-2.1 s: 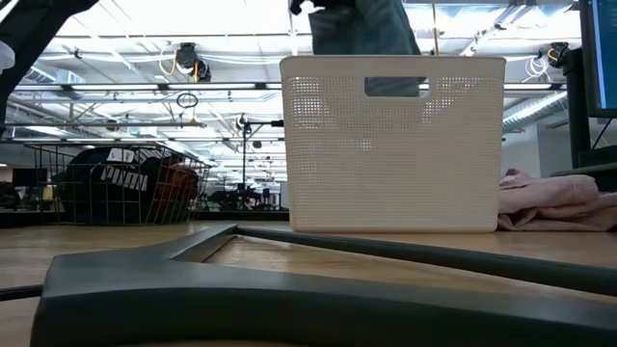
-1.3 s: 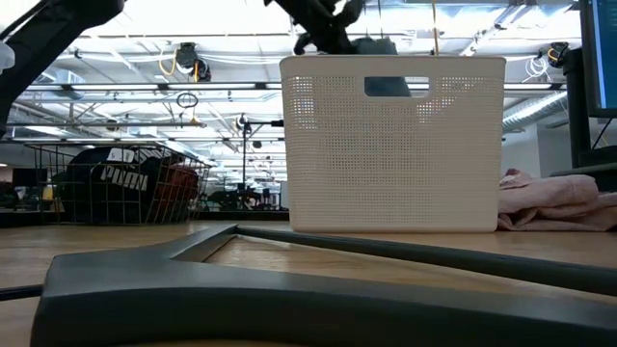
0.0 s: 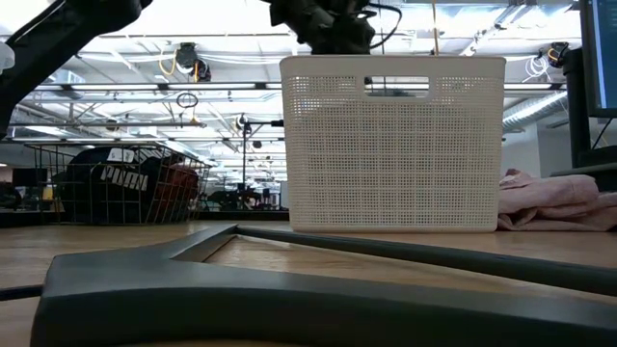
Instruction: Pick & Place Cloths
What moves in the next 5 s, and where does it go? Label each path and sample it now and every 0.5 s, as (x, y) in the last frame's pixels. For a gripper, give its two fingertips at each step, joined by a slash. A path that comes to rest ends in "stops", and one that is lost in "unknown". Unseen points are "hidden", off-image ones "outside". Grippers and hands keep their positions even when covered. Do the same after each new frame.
robot's left gripper: (365, 79)/(370, 68) (337, 37)/(341, 17) outside outside outside outside (264, 4)/(264, 3) (229, 17)/(229, 17) (223, 29)/(223, 29) stops
robot's right gripper: outside outside outside outside outside outside (484, 8)/(484, 8) (484, 24)/(484, 24) (503, 66)/(503, 66) (531, 86)/(532, 86) (524, 112)/(549, 109)

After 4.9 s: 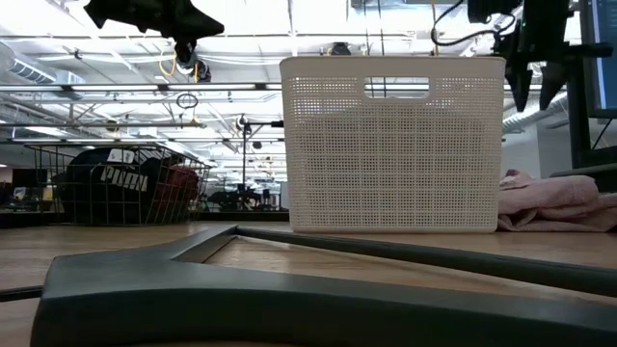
pink cloth: (546, 203) (546, 203) (546, 203) (546, 206) (543, 206) (541, 205) (538, 204) (510, 193) (489, 155) (469, 103) (431, 60)
robot's right gripper: (525, 107)/(543, 105) (531, 134)/(573, 127) (531, 160)/(576, 155) (534, 192)/(581, 191) (528, 219)/(577, 224) (540, 222)/(569, 225) (549, 223)/(555, 223) (506, 185)/(510, 186) (484, 134)/(488, 136) (480, 59)/(483, 61) (446, 18)/(449, 20)

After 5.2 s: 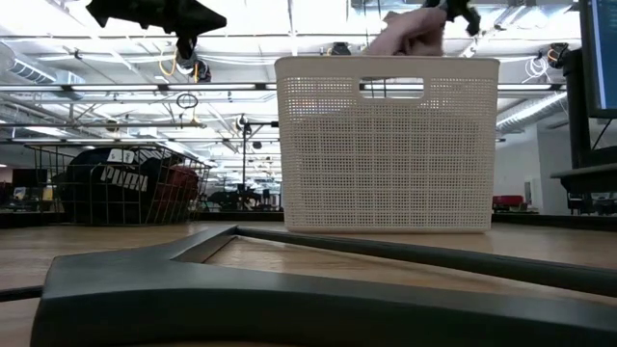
pink cloth: (406, 49) (376, 51) (368, 65) (365, 84) (363, 105) (362, 125) (362, 131) stops
robot's left gripper: (224, 23)/(224, 21) (224, 23)/(223, 21) (224, 33)/(223, 32) (205, 35)/(204, 34) (194, 39)/(194, 37) (191, 41)/(190, 39) (180, 26)/(179, 23) (141, 9)/(138, 5) (120, 6)/(117, 3) (111, 4)/(108, 1) (96, 3)/outside
robot's right gripper: (422, 16)/(424, 18) (388, 15)/(389, 18) (384, 30)/(386, 33) (377, 51)/(380, 53) (363, 79)/(366, 81) (359, 117)/(366, 119) (365, 132)/(376, 135) (373, 123)/(387, 129) (390, 97)/(397, 100) (407, 45)/(407, 45) outside

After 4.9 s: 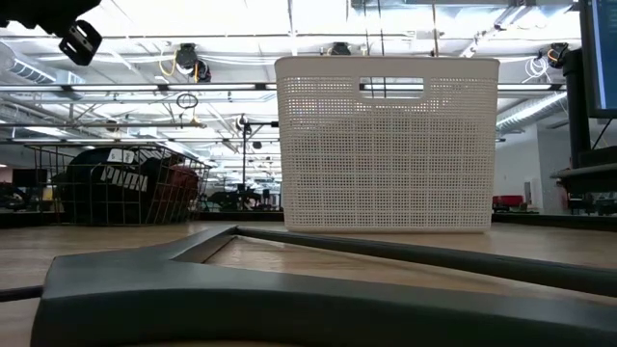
robot's left gripper: (99, 0)/outside (92, 22)/(90, 19) (104, 33)/(101, 30) (122, 27)/(120, 24) (139, 54)/(137, 52) (145, 77)/(144, 75) stops
robot's right gripper: outside (451, 3)/(451, 3) (474, 9)/(474, 9) (499, 37)/(499, 37) (502, 63)/(502, 63) (515, 91)/(515, 91) (516, 105)/(516, 105) (518, 105)/(518, 105) (514, 76)/(513, 76) stops

